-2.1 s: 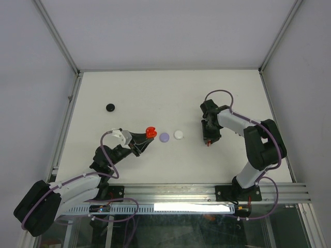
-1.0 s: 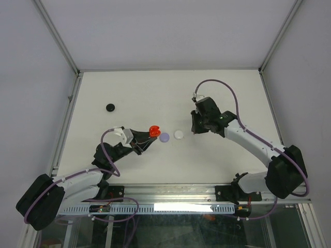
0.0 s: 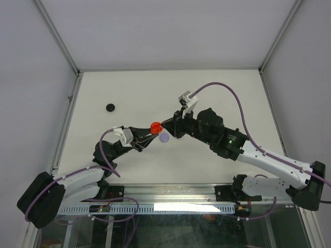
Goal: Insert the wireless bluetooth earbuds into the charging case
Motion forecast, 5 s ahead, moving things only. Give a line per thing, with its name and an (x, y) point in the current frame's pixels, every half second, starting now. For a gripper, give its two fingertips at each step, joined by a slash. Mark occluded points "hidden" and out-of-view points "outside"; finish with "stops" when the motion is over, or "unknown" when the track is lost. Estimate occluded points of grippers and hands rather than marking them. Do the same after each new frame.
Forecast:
red charging case: (156, 128) (156, 128) (156, 128) (156, 127) (157, 127) (157, 130) (160, 133) (161, 135) (161, 139) (160, 145) (166, 143)
robot's left gripper: (156, 129)/(158, 133) (156, 129)/(158, 133) (156, 129)/(158, 132) (157, 128)/(158, 132) (157, 129)/(159, 132) (158, 132)/(160, 135) (162, 134)/(163, 137) (163, 135)/(164, 138) (161, 140)/(162, 142) (158, 152)/(160, 151) (166, 146)/(170, 143)
robot's right gripper: (162, 123)/(164, 121) (159, 125)/(161, 124) (157, 126)/(159, 124) (156, 127)/(159, 124) (156, 129)/(162, 124) (162, 127)/(171, 119) (157, 137)/(162, 129) (160, 138)/(162, 129) (170, 129)/(178, 121) (180, 129)/(192, 124) (184, 129)/(197, 123)

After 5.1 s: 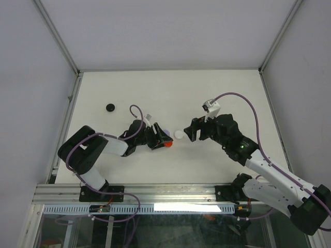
black charging case: (110, 107) (110, 107) (110, 107) hidden (110, 107) (110, 108) (116, 115) (135, 131) (146, 144) (147, 148) (147, 148)
robot's left gripper: (166, 145)/(172, 140) (153, 147)/(165, 140) (127, 132)/(142, 125) (106, 114)/(119, 105) (105, 110)/(114, 99) (106, 112)/(113, 104) (108, 114)/(114, 109) (131, 130)/(140, 128) (142, 144)/(153, 146) (142, 148)/(155, 145) (142, 149)/(152, 147)
robot's right gripper: (185, 129)/(197, 123) (187, 128)/(200, 123) (188, 128)/(202, 123) (188, 129)/(201, 124) (187, 130)/(201, 124) (187, 131)/(201, 125) (187, 131)/(201, 125) (188, 131)/(201, 126) (189, 132)/(203, 127) stops

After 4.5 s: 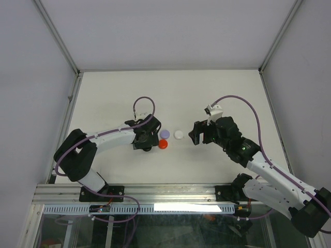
black charging case: (147, 148) (147, 148) hidden hidden (165, 129) (167, 129) (170, 128) (172, 130) (171, 136) (170, 141) (170, 142)
robot's left gripper: (142, 148)/(155, 145) (142, 149)/(152, 147) (144, 143)/(153, 142) (150, 131)/(160, 133) (158, 124)/(167, 129) (166, 124)/(173, 130) (166, 125)/(175, 133) (163, 129)/(173, 141) (168, 134)/(172, 143) (172, 142)/(173, 146) (172, 143)/(173, 146)
robot's right gripper: (190, 133)/(204, 128) (190, 133)/(204, 128) (185, 135)/(198, 130) (179, 123)/(191, 120) (170, 124)/(179, 120) (165, 127)/(171, 124) (169, 127)/(171, 126) (172, 129)/(173, 127) (170, 135)/(171, 133) (168, 141)/(168, 139) (168, 142)/(169, 139)

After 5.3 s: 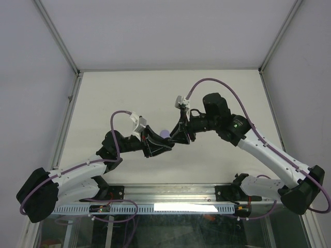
robot's right gripper: (169, 140)/(170, 135) (167, 143)/(167, 140) (167, 142)/(167, 141) (165, 142)/(166, 140) (167, 142)/(167, 139) (169, 136)/(171, 131) (169, 138)/(173, 129) (167, 146)/(168, 140) (167, 146)/(167, 145) stops

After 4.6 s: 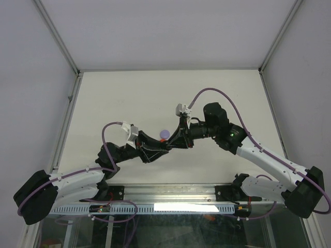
black charging case: (165, 146) (165, 145) (165, 145) (166, 146) (165, 145) (157, 136) (152, 132) stops
black earbud: hidden hidden hidden hidden hidden hidden (237, 130) (237, 130) (237, 130) (236, 131) (227, 132)
robot's left gripper: (167, 145)/(168, 150) (169, 145)/(169, 150) (169, 147)/(169, 149) (169, 146)/(169, 150) (169, 148)/(169, 152) (157, 136)/(159, 139) (153, 134)/(155, 136) stops
robot's right gripper: (167, 145)/(167, 143) (166, 144)/(166, 142) (166, 145)/(166, 143) (167, 143)/(168, 137) (168, 140)/(171, 133) (186, 126)/(196, 122) (220, 122)/(232, 125) (235, 128)/(242, 131) (237, 125)/(242, 127) (235, 128)/(239, 130) (232, 127)/(234, 128)

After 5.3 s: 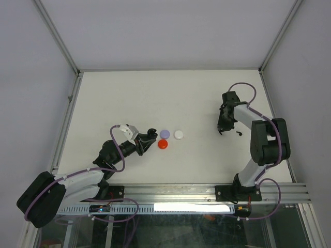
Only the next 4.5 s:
black earbud: (221, 132) (214, 140) (214, 140) (212, 140) (207, 139) hidden hidden hidden hidden hidden
robot's left gripper: (153, 136)/(155, 139) (153, 136)/(156, 139) (154, 136)/(156, 139) (155, 137)/(157, 139) (156, 136)/(158, 139) (154, 133)/(156, 136) (156, 131)/(158, 135) stops
robot's right gripper: (220, 130)/(222, 130) (210, 140)/(215, 140) (211, 139)/(215, 139) (211, 138)/(214, 138) (204, 137)/(206, 137) (189, 123)/(191, 122) (174, 119)/(175, 118) (159, 129)/(160, 127) (153, 132)/(154, 130) (152, 132)/(152, 130)

